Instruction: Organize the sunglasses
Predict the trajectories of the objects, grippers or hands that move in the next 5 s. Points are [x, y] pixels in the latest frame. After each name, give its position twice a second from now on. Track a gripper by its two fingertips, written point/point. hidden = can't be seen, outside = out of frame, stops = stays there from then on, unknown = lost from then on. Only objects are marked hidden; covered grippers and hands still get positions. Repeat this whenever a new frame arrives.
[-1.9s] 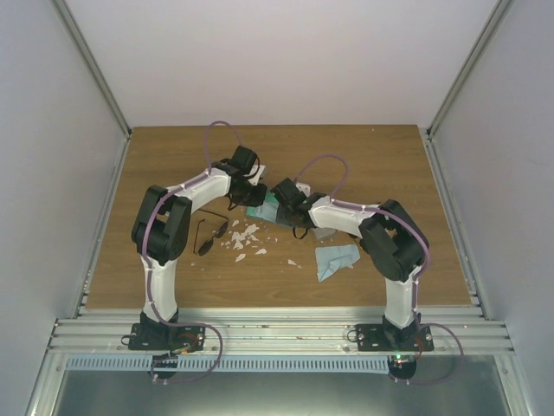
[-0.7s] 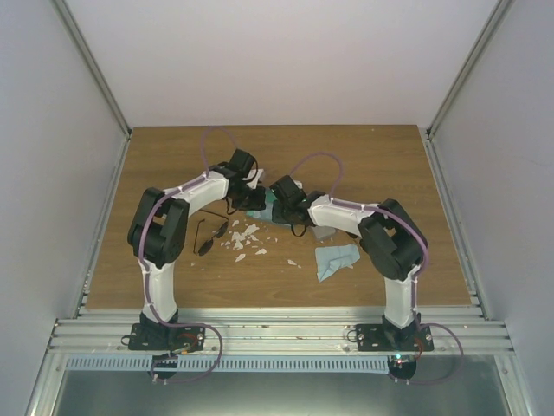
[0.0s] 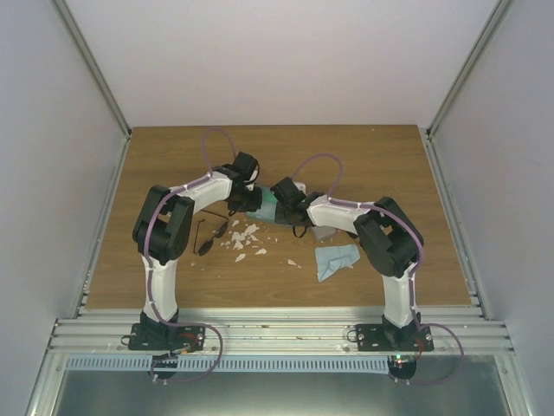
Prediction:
dark sunglasses: [210, 232] [210, 232] [210, 232] [210, 232] [210, 232] [210, 232] [210, 231] [211, 222] [220, 197] [220, 189] [219, 188]
robot's left gripper: [253, 208]/[257, 208] [262, 205]/[264, 205] [261, 209]/[262, 209] [260, 206]/[261, 205] [248, 204]/[258, 201] [191, 211]/[212, 202] [188, 247]/[201, 239] [198, 239]/[199, 239] [211, 209]/[212, 209] stops
robot's right gripper: [285, 214]/[290, 215] [281, 205]/[287, 206] [279, 213]/[284, 213] [284, 209]/[289, 210] [284, 198]/[296, 199] [286, 208]/[303, 208] [288, 218]/[304, 217] [280, 224]/[295, 222] [238, 206]/[256, 206] [223, 183]/[240, 186] [218, 184]/[231, 187]

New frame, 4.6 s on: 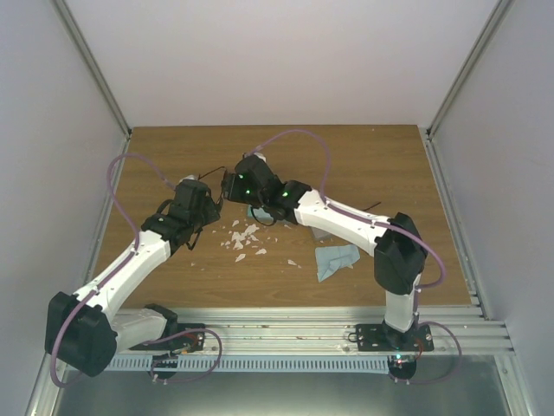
dark sunglasses: [219, 188] [219, 188] [218, 187] [218, 186] [218, 185] [240, 184] [243, 193] [243, 194] [243, 191] stops
robot's left gripper: [208, 207]/[209, 207] [208, 208]/[208, 208] [209, 208]/[209, 208] [209, 206]/[210, 206] [203, 204]/[215, 200] [218, 187]/[230, 187] [233, 185]/[241, 186] [231, 182]/[243, 182] [223, 184]/[232, 184] [242, 205]/[250, 208] [236, 189]/[245, 191]
robot's right gripper: [223, 184]/[239, 187] [218, 187]/[231, 189] [220, 192]/[227, 192] [219, 192]/[223, 193] [222, 190]/[223, 190] [245, 181]/[246, 181] [246, 193]/[247, 193] [246, 195]/[247, 195] [248, 190]/[248, 190] stops

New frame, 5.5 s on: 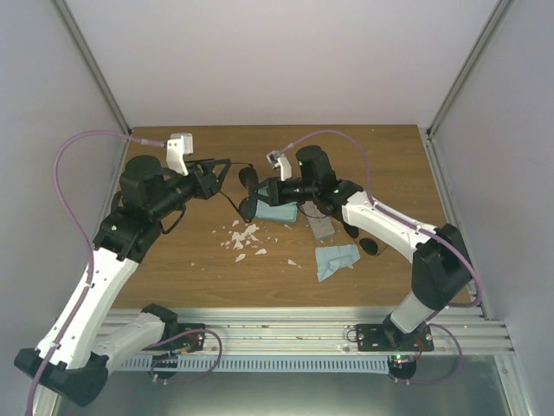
dark sunglasses: [245, 192] [252, 183] [254, 179] [255, 179] [255, 177] [255, 181] [260, 181] [277, 182] [293, 206] [287, 204] [278, 197]
robot's left gripper: [215, 161]/[229, 161] [202, 156]/[222, 157] [242, 187]/[246, 189] [256, 197]/[258, 202] [255, 204]/[256, 208] [258, 197]/[258, 197] [248, 188]/[248, 188] [233, 199]/[239, 197] [238, 212]/[241, 210] [243, 213]/[247, 211] [234, 213]/[238, 211]
robot's right gripper: [251, 192]/[251, 192] [257, 180]/[258, 180] [256, 180]/[256, 180] [257, 182]/[257, 182] [257, 178]/[257, 179] [255, 182]/[255, 182] [263, 177]/[263, 178] [282, 186]/[282, 186] [297, 208]/[297, 208] [289, 196]/[289, 196] [279, 195]/[279, 194]

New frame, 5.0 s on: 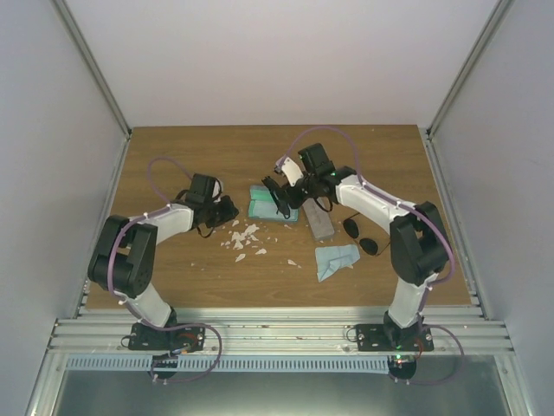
dark sunglasses: [277, 197] [282, 201] [283, 199] [278, 204] [275, 210] stops
robot's left gripper: [234, 214]/[238, 212] [236, 221]/[240, 219] [238, 223]/[243, 220] [238, 223]/[243, 221] [238, 223]/[243, 221] [238, 224]/[243, 221] [244, 228]/[249, 225] [250, 216]/[255, 213] [252, 215]/[256, 213] [255, 213]/[259, 210] [250, 207]/[257, 203]
robot's right gripper: [279, 195]/[279, 195] [283, 199]/[283, 199] [284, 198]/[284, 198] [278, 202]/[279, 200] [278, 209]/[279, 204] [277, 216]/[283, 201] [279, 209]/[288, 199] [295, 216]/[305, 213] [296, 219]/[302, 218] [295, 218]/[300, 217] [297, 213]/[302, 213]

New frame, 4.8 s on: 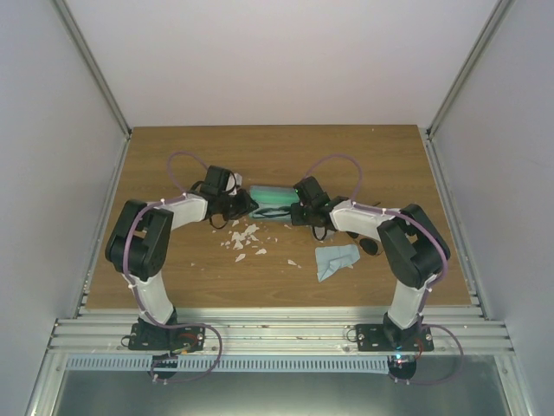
robot's left gripper: [253, 209]/[258, 206] [249, 215]/[257, 210] [254, 217]/[259, 214] [255, 209]/[259, 206] [251, 209]/[256, 206] [252, 214]/[257, 211] [254, 217]/[259, 214] [256, 214]/[260, 211] [257, 208]/[261, 205] [251, 205]/[257, 201] [249, 234]/[253, 232]
robot's right gripper: [297, 213]/[301, 213] [297, 212]/[301, 212] [297, 213]/[300, 213] [294, 213]/[297, 213] [289, 214]/[295, 213] [280, 214]/[286, 213] [281, 210]/[289, 209] [293, 207]/[304, 207] [290, 210]/[297, 210] [294, 202]/[304, 202] [280, 173]/[291, 172]

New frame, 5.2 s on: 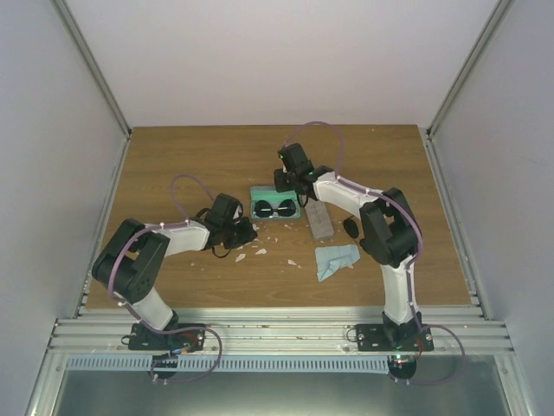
blue-grey glasses case with green lining: [275, 202] [275, 206] [275, 209] [275, 210] [275, 209] [274, 204] [306, 172] [333, 158] [344, 173] stops
robot's left gripper: [254, 236]/[257, 235] [262, 225]/[264, 224] [250, 231]/[254, 229] [222, 222]/[231, 217] [221, 227]/[230, 222] [219, 228]/[228, 222] [219, 230]/[228, 225] [220, 233]/[228, 227] [220, 233]/[229, 227] [220, 231]/[231, 224] [226, 233]/[237, 227]
robot's right gripper: [277, 179]/[288, 177] [274, 197]/[285, 195] [272, 205]/[293, 198] [265, 217]/[280, 196] [270, 217]/[282, 200] [266, 212]/[278, 198] [285, 176]/[303, 170] [332, 161]/[352, 161] [331, 173]/[358, 174] [308, 196]/[336, 195] [310, 223]/[334, 224]

